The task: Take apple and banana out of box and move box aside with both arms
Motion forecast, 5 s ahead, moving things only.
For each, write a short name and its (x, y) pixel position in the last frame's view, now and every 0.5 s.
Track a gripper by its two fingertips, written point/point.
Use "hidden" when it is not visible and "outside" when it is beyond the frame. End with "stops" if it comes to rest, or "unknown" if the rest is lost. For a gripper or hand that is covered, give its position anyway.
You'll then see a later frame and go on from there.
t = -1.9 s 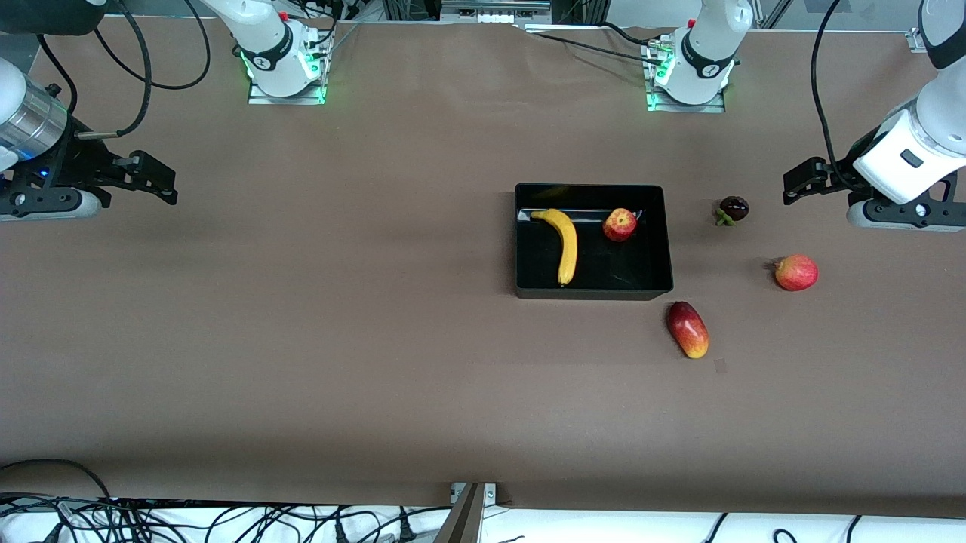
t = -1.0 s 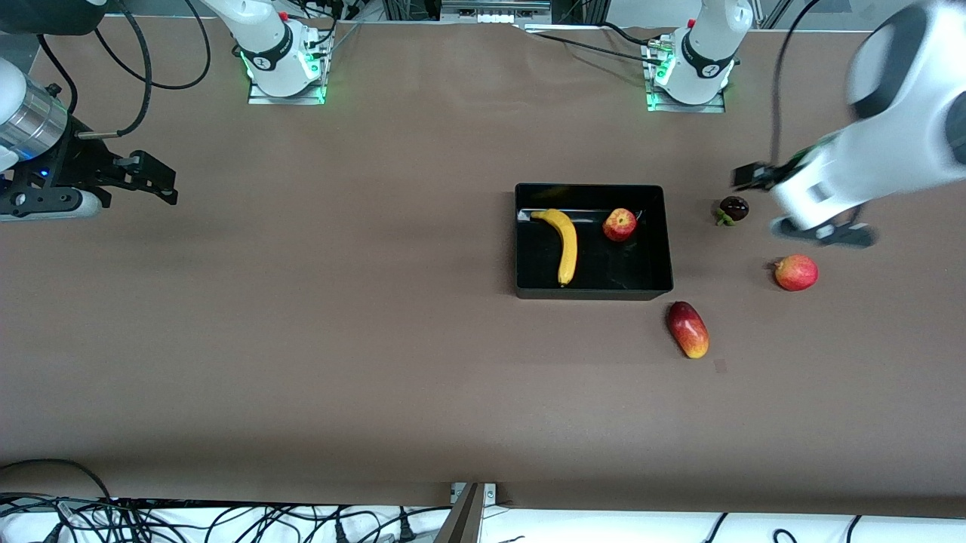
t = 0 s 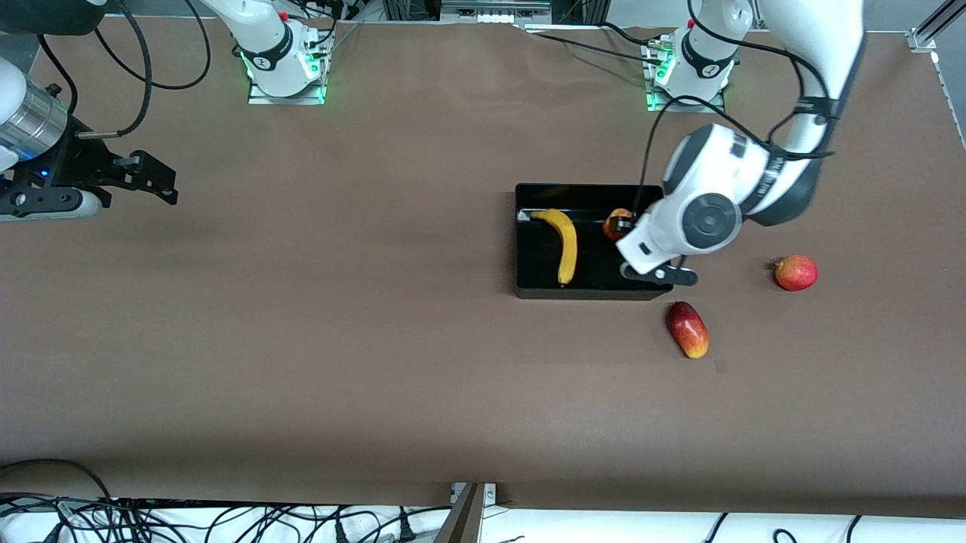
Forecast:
red apple: (620, 225) hidden hidden hidden hidden (723, 235) (715, 248) (710, 252) hidden (709, 252) (709, 252)
robot's left gripper: (623, 228)/(666, 232) (603, 213)/(644, 219) (602, 210)/(641, 218) (600, 219)/(629, 225) (612, 213)/(640, 219) (699, 234)/(730, 240) (700, 247)/(727, 254) (688, 244)/(725, 254) (673, 241)/(717, 255) (580, 242)/(622, 251) (562, 237)/(601, 245)

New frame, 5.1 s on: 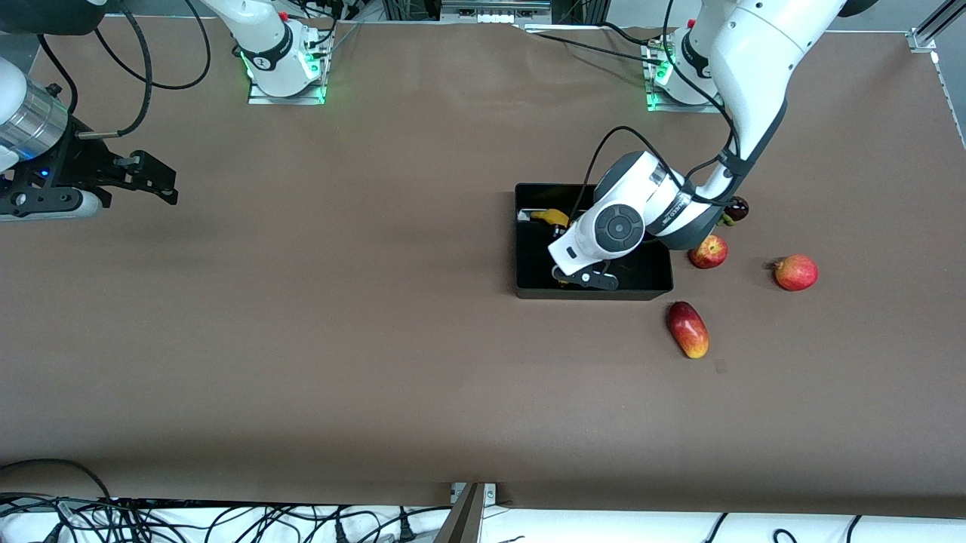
yellow banana: (562, 244) (562, 244) (572, 238) (616, 250) (686, 277) (747, 302) (745, 313) stops
robot's left gripper: (560, 235)/(599, 243) (550, 237)/(587, 244) (564, 238)/(578, 241) (588, 234)/(604, 237) (651, 253)/(668, 255) (749, 304)/(764, 308) (740, 313)/(757, 319) (744, 316)/(786, 332) (770, 258)/(826, 276) (803, 216)/(863, 224) (800, 204)/(860, 206)
robot's right gripper: (112, 202)/(172, 199) (112, 202)/(172, 199) (112, 201)/(172, 199) (112, 201)/(172, 199) (112, 201)/(173, 199) (112, 201)/(173, 199) (112, 201)/(173, 199) (112, 201)/(173, 199) (112, 201)/(173, 199) (112, 201)/(173, 199) (147, 200)/(207, 193)

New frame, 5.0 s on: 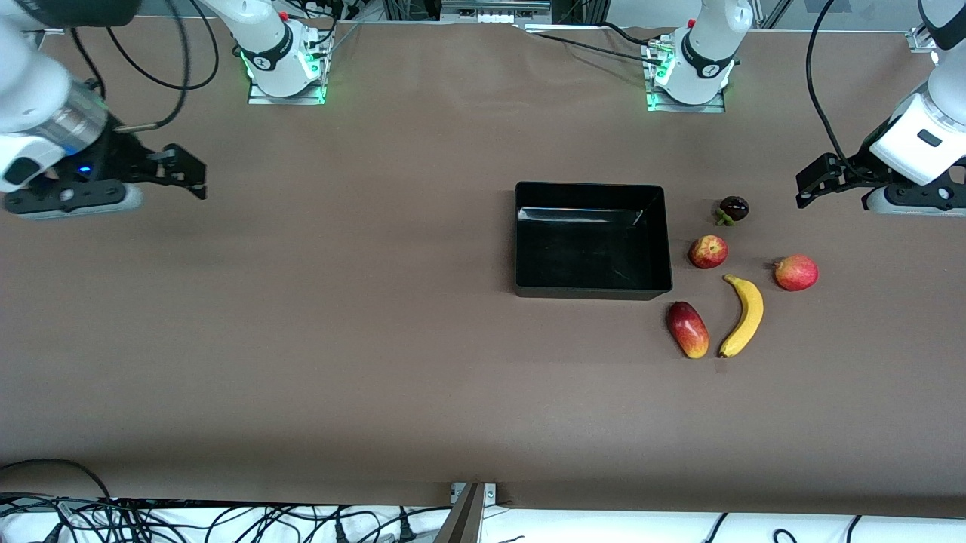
black box: (593, 241) (593, 241) (593, 241) (593, 241) (593, 241) (576, 260) (482, 277) (415, 274) (352, 269) (289, 263) (281, 263)
robot's right gripper: (142, 200)/(202, 194) (255, 202)/(308, 187) (418, 228)/(463, 225) (488, 226)/(529, 229) (500, 231)/(521, 232) (499, 247)/(501, 248) (401, 274)/(403, 274) (274, 285)/(276, 285) (215, 274)/(217, 273) (207, 262)/(209, 262) (201, 264)/(211, 264)

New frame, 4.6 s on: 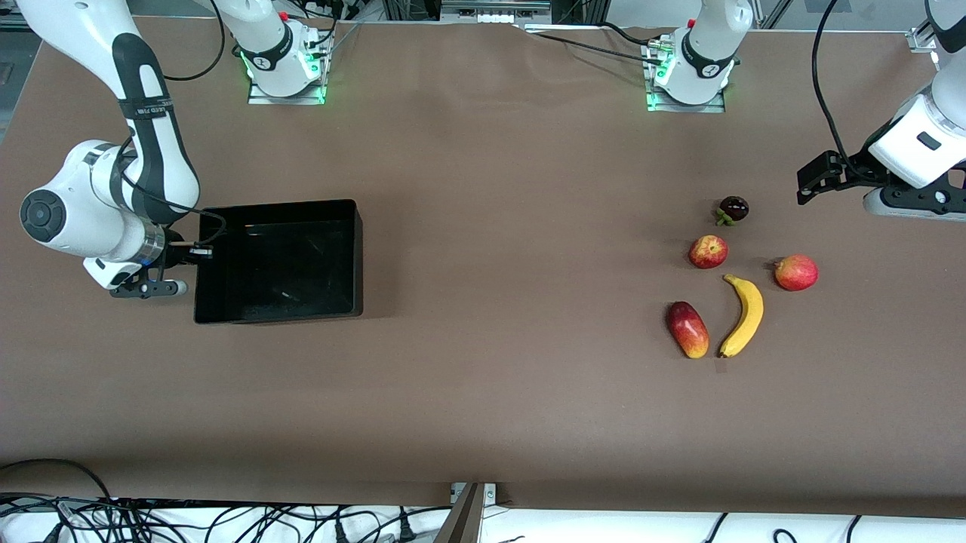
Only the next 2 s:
robot's right gripper: (208, 261)/(210, 261) (195, 268)/(210, 267) (140, 257)/(186, 250) (115, 218)/(170, 208) (139, 213)/(194, 204)

